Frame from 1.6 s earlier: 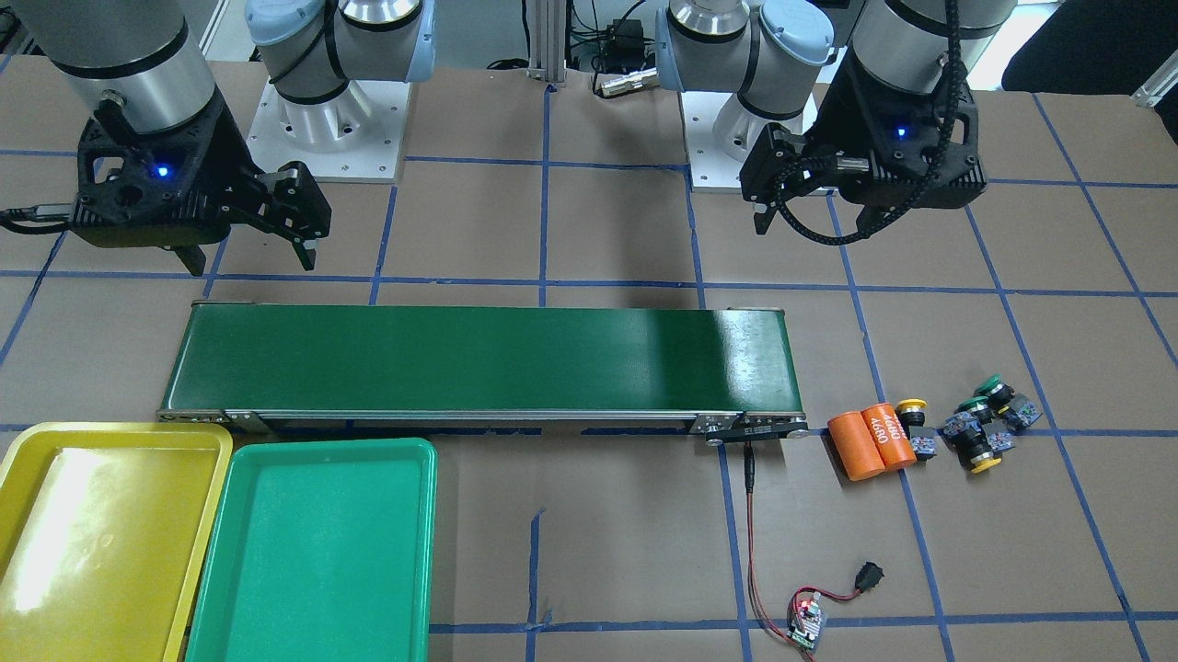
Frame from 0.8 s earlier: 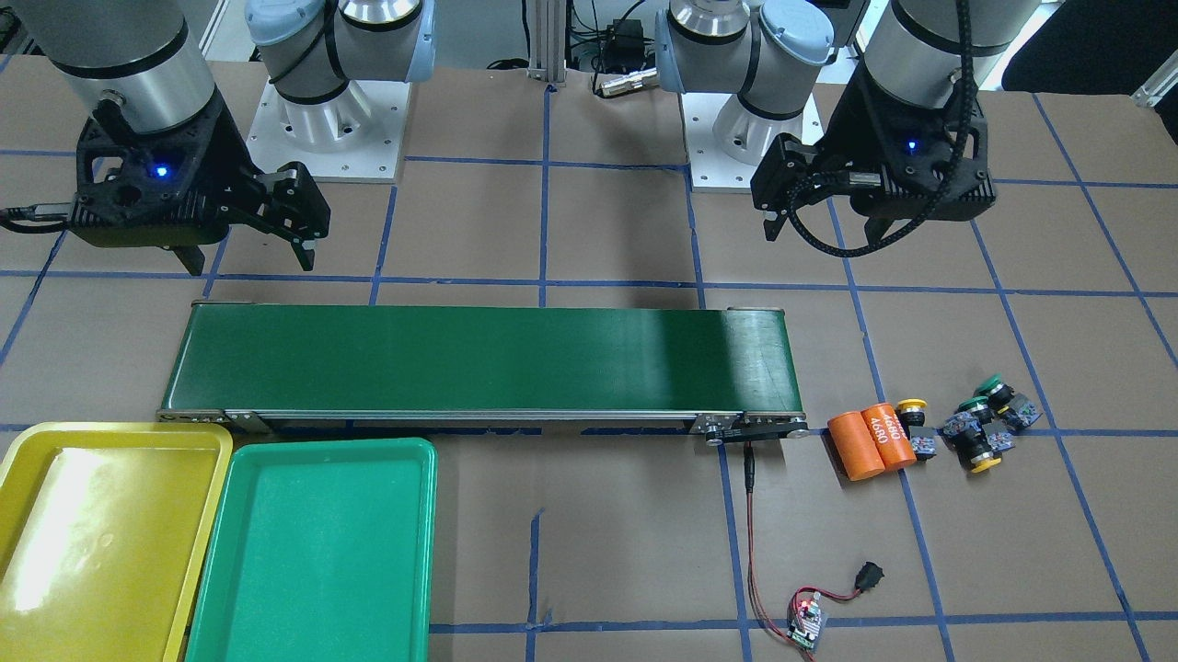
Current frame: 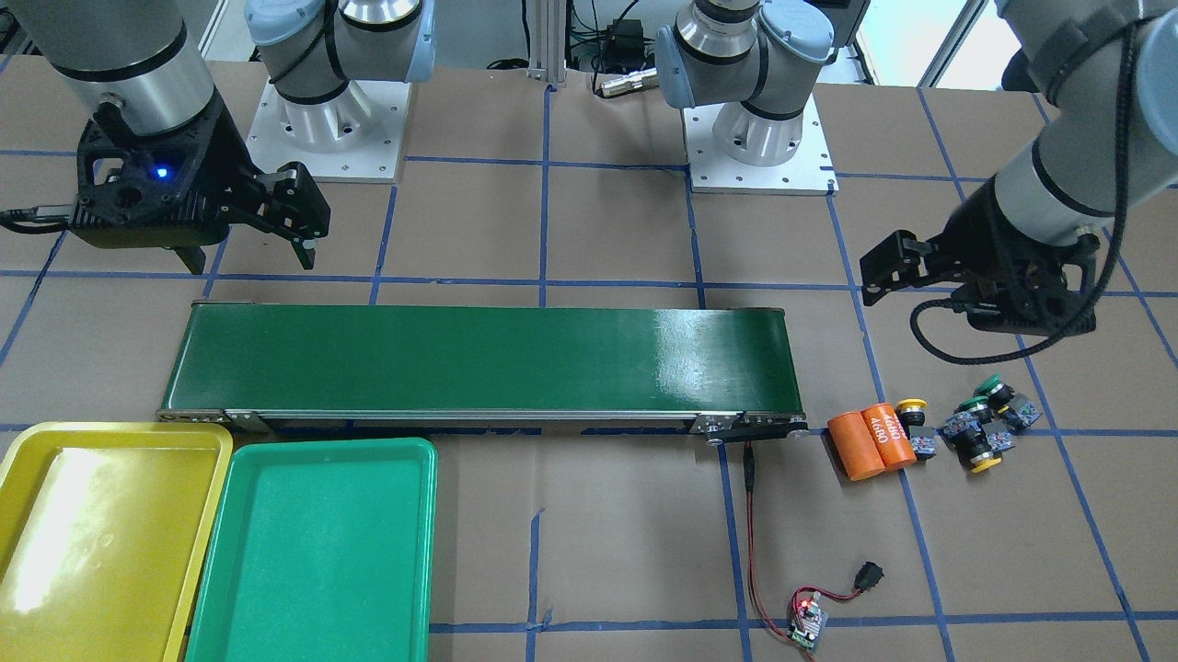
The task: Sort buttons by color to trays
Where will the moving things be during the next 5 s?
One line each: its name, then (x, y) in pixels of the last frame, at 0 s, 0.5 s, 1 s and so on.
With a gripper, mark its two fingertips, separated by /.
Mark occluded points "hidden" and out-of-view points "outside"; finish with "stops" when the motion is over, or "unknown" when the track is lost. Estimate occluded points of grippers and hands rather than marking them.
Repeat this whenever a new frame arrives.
robot's left gripper: (949, 306)/(868, 300) (995, 364)/(923, 350) (1011, 406)/(944, 382) (1000, 426)/(939, 394) (981, 438)/(921, 406) (971, 439)/(911, 407) (966, 442)/(908, 411) (957, 445)/(899, 416) (949, 443)/(893, 417) (932, 441)/(900, 426) (945, 436)/(919, 423)

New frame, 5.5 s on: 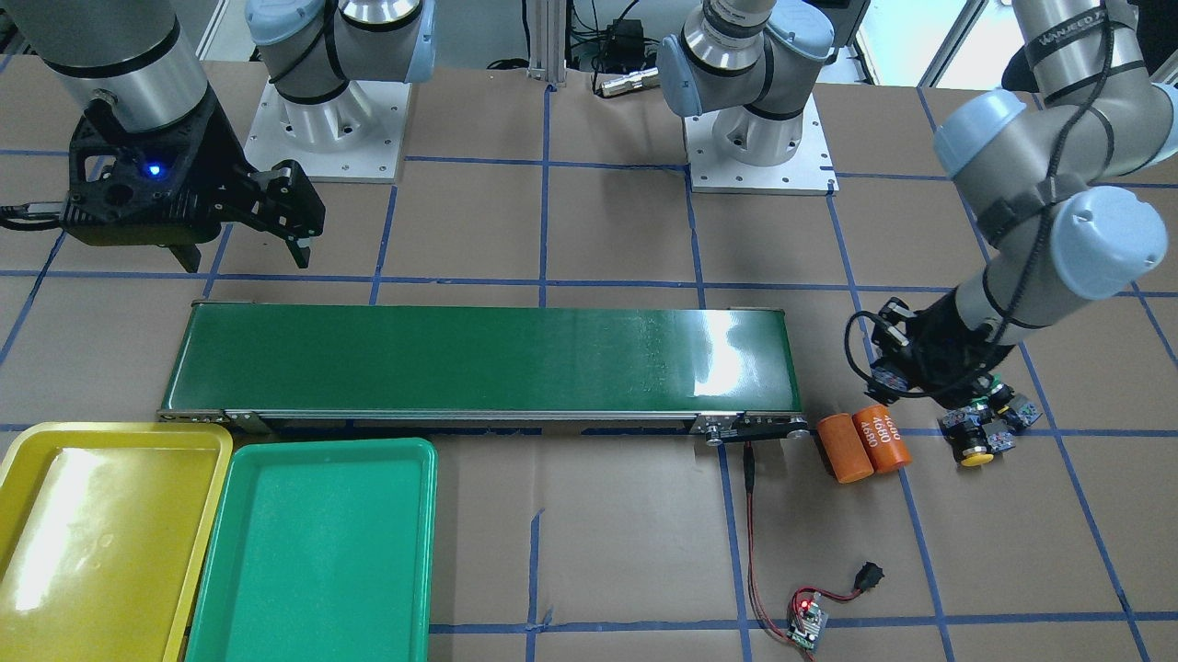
yellow push button: (889, 375) (836, 369) (782, 363) (729, 357) (714, 358) (698, 360) (683, 362) (668, 362) (652, 361) (637, 360) (621, 360)
robot's left gripper: (898, 387)/(874, 366) (768, 351)/(757, 324) (730, 361)/(730, 334) (725, 373)/(727, 347) (760, 398)/(758, 338) (900, 422)/(876, 359) (975, 437)/(946, 375) (993, 459)/(961, 400) (991, 467)/(961, 408) (972, 452)/(945, 394) (960, 449)/(932, 392)
robot's right gripper: (301, 259)/(200, 262) (297, 251)/(195, 256) (287, 221)/(181, 225) (292, 221)/(185, 225) (294, 220)/(188, 224) (300, 220)/(196, 226) (300, 221)/(196, 226) (299, 222)/(196, 227) (296, 222)/(192, 226) (307, 236)/(205, 244) (318, 249)/(231, 282)

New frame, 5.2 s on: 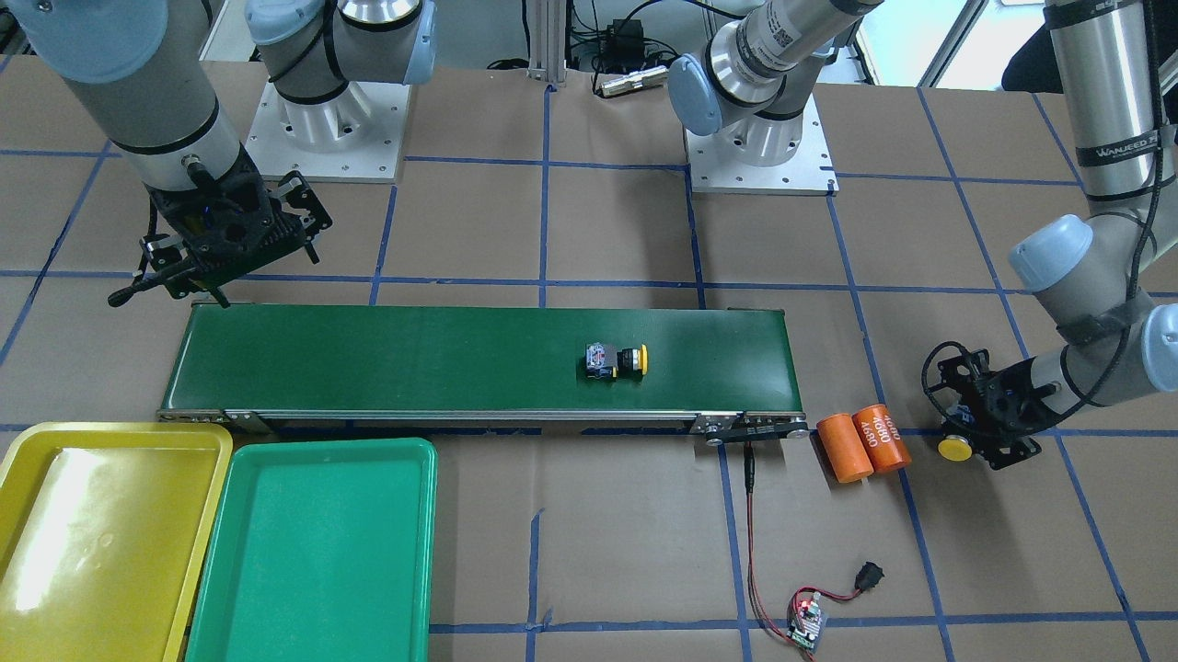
yellow push button: (615, 360) (600, 360) (584, 360) (568, 360) (553, 360) (538, 360) (522, 360) (506, 360) (489, 360) (473, 360) (457, 359)
yellow push button: (959, 436) (948, 423) (933, 406) (889, 385) (782, 361) (743, 364) (710, 366) (695, 364) (680, 364) (664, 364) (649, 364)
robot's left gripper: (957, 451)/(928, 394) (950, 450)/(921, 399) (934, 432)/(923, 411) (889, 403)/(879, 380) (770, 376)/(767, 353) (730, 367)/(725, 335) (745, 379)/(734, 319) (880, 410)/(847, 349) (987, 424)/(929, 376) (1032, 426)/(967, 397) (1025, 445)/(963, 421)
robot's right gripper: (308, 258)/(226, 297) (239, 267)/(176, 321) (229, 272)/(193, 332) (245, 274)/(220, 333) (257, 293)/(236, 352) (279, 307)/(264, 367) stops

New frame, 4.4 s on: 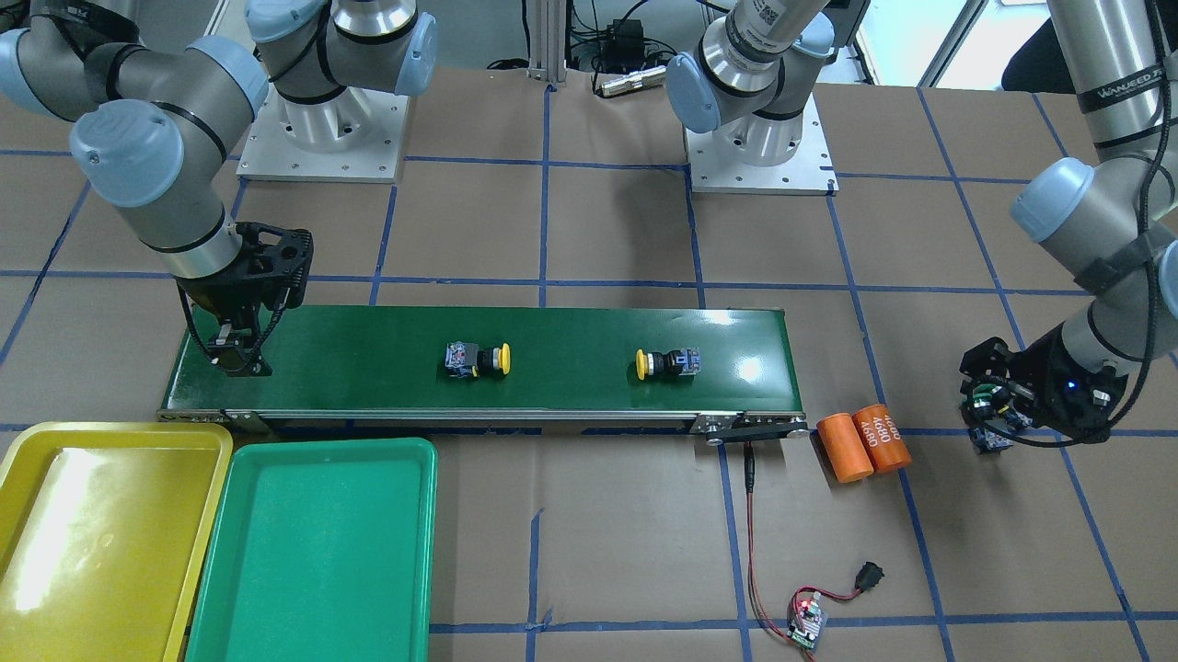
yellow push button: (477, 360) (462, 360) (446, 359) (431, 359) (415, 359) (400, 359) (385, 359) (372, 359) (359, 360) (334, 374) (277, 424)
yellow push button: (668, 364) (653, 364) (638, 364) (623, 364) (608, 364) (593, 364) (580, 364) (564, 364) (549, 364) (534, 364) (520, 363)
green push button: (987, 427) (987, 427) (987, 427) (950, 406) (906, 380) (856, 357) (755, 362) (726, 361) (697, 360) (672, 358) (658, 357)
robot's left gripper: (1027, 422)/(962, 390) (1026, 439)/(964, 414) (1008, 447)/(962, 430) (990, 428)/(958, 415) (910, 383)/(879, 362) (826, 369)/(806, 340) (744, 376)/(739, 345) (701, 379)/(702, 350) (686, 378)/(685, 322) (830, 414)/(806, 352) (925, 426)/(876, 369)
robot's right gripper: (279, 310)/(265, 370) (278, 310)/(264, 370) (289, 308)/(276, 368) (308, 309)/(296, 368) (316, 317)/(305, 376) (327, 325)/(317, 383) (337, 326)/(327, 384) (341, 330)/(331, 382) (340, 336)/(332, 381) (330, 355)/(325, 380) (287, 404)/(278, 433)

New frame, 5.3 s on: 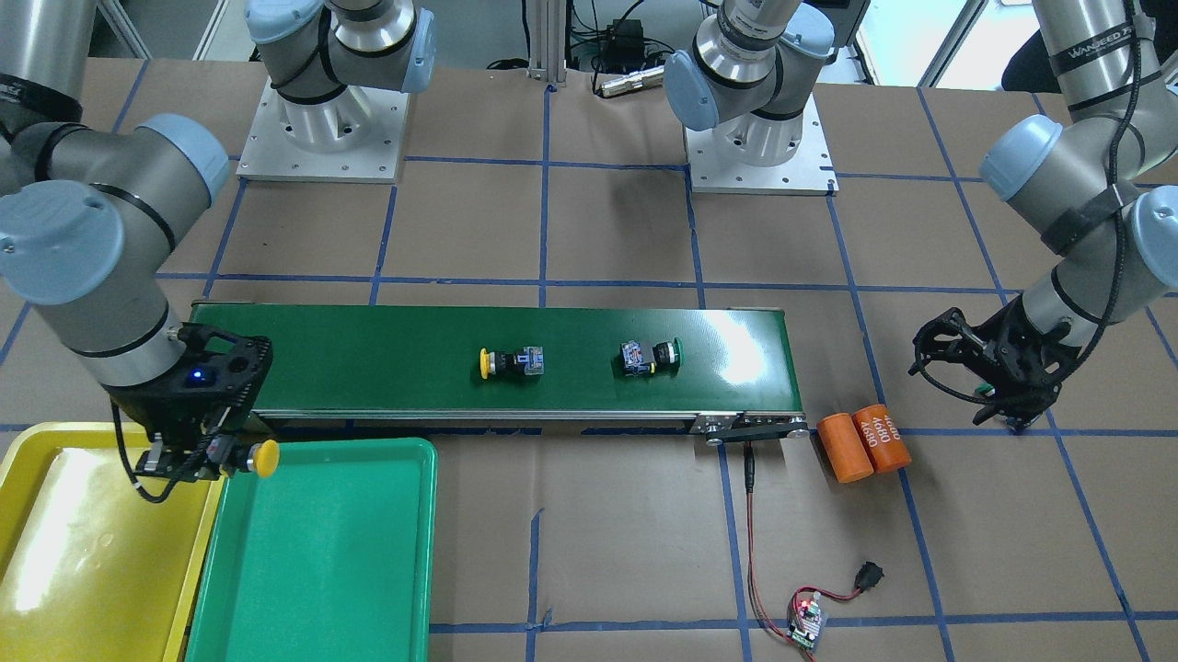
yellow push button: (241, 456) (205, 470) (168, 484) (142, 495) stops
yellow push button: (512, 362) (498, 362) (483, 362) (469, 362) (453, 362) (438, 362) (423, 362) (408, 362) (393, 363) (377, 366) (313, 403)
green push button: (650, 357) (636, 357) (623, 357) (609, 357) (594, 357) (579, 357) (564, 357) (549, 357) (534, 357) (521, 355) (505, 355)
orange cylinder with white print: (882, 440) (882, 440) (882, 440) (883, 440) (886, 440) (894, 440) (861, 414) (792, 367) (725, 323) (683, 320) (682, 340)
robot's left gripper: (969, 419)/(911, 374) (941, 414)/(883, 396) (917, 413)/(863, 413) (911, 418)/(861, 425) (900, 424)/(857, 430) (898, 429)/(870, 431) (911, 429)/(880, 423) (863, 385)/(832, 364) (742, 334)/(726, 302) (695, 339)/(693, 307) (696, 361)/(696, 329)
robot's right gripper: (226, 440)/(212, 472) (143, 460)/(126, 492) (112, 468)/(97, 499) (107, 441)/(73, 507) (164, 356)/(138, 426) (269, 319)/(251, 382) (329, 321)/(317, 379) (365, 321)/(354, 378) (387, 336)/(374, 392) (386, 354)/(379, 389) (348, 383)/(342, 405)

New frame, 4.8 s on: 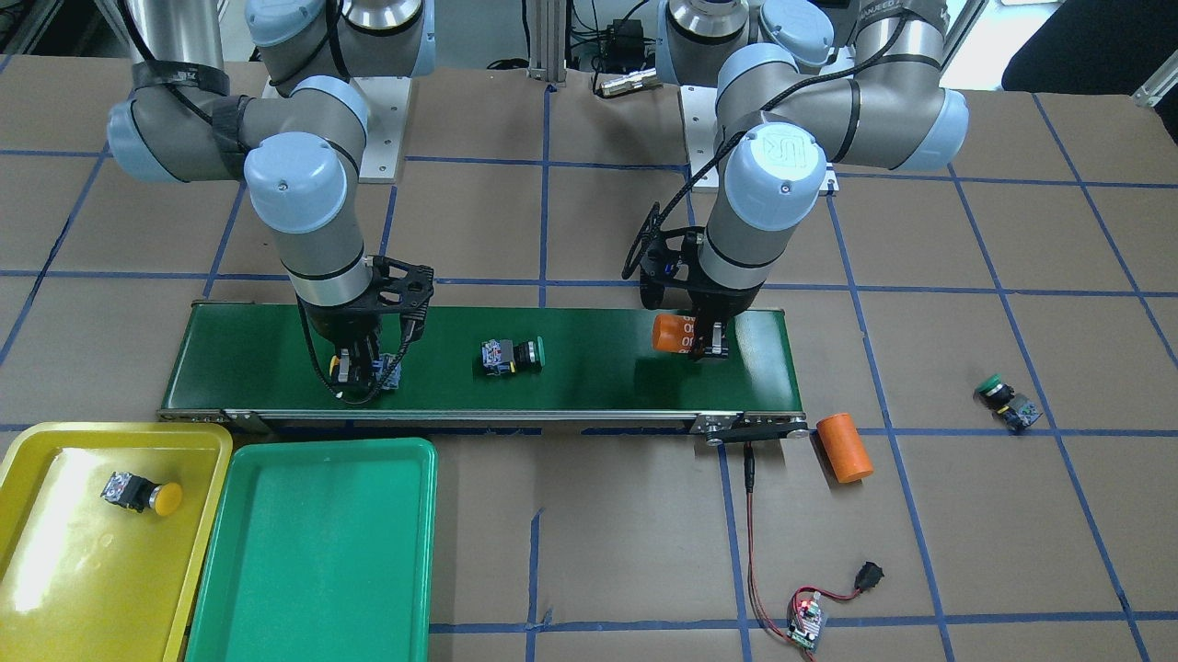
yellow push button: (366, 370) (250, 442) (186, 492) (151, 527) (142, 543) (143, 551) stops
green push button: (512, 355) (497, 355) (482, 355) (466, 355) (451, 355) (436, 355) (421, 355) (408, 354) (395, 353) (378, 357) (356, 374)
orange cylinder with white print: (685, 335) (679, 347) (669, 352) (655, 354) (641, 355) (627, 355) (613, 355) (598, 355) (583, 355) (569, 355) (555, 355)
plain orange cylinder: (843, 449) (843, 449) (843, 449) (843, 449) (843, 449) (843, 449) (843, 449) (843, 449) (843, 449) (850, 445) (874, 433)
robot's left gripper: (696, 354)/(695, 322) (697, 363)/(696, 329) (726, 377)/(719, 317) (857, 425)/(820, 362) (897, 452)/(833, 406) (894, 453)/(826, 438) (888, 444)/(826, 447) (887, 448)/(830, 459) (879, 443)/(824, 458) (865, 446)/(827, 457) (881, 443)/(851, 447)
robot's right gripper: (374, 368)/(369, 388) (280, 429)/(269, 453) (150, 482)/(136, 509) (123, 501)/(104, 539) (125, 466)/(85, 542) (190, 361)/(164, 432) (279, 322)/(266, 385) (331, 320)/(324, 381) (353, 324)/(344, 382) (365, 330)/(359, 383) (344, 363)/(340, 389)

